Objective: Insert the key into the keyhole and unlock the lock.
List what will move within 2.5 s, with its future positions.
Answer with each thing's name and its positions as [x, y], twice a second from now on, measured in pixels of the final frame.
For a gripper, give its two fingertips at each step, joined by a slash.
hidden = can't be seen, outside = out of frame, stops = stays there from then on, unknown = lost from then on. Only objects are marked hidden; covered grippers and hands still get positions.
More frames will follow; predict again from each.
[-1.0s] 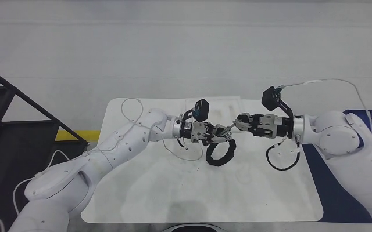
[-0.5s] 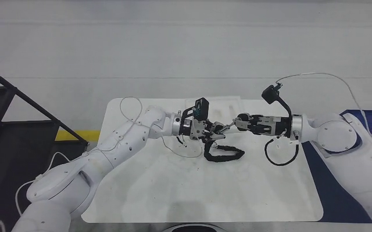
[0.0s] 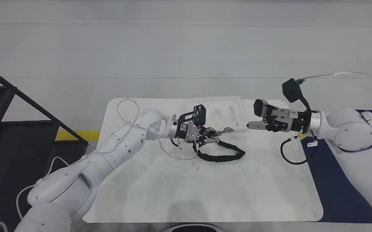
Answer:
silver key: [227, 130] [217, 141] stops
left gripper: [218, 133]/[217, 141] [210, 144]/[209, 151] [211, 114]/[215, 141] [190, 88]/[197, 123] [164, 63]/[174, 103] [153, 53]/[164, 95]
right gripper: [257, 101]/[246, 125] [272, 95]/[260, 125] [266, 94]/[257, 127] [264, 86]/[253, 119] [263, 77]/[249, 108] [262, 73]/[247, 103]

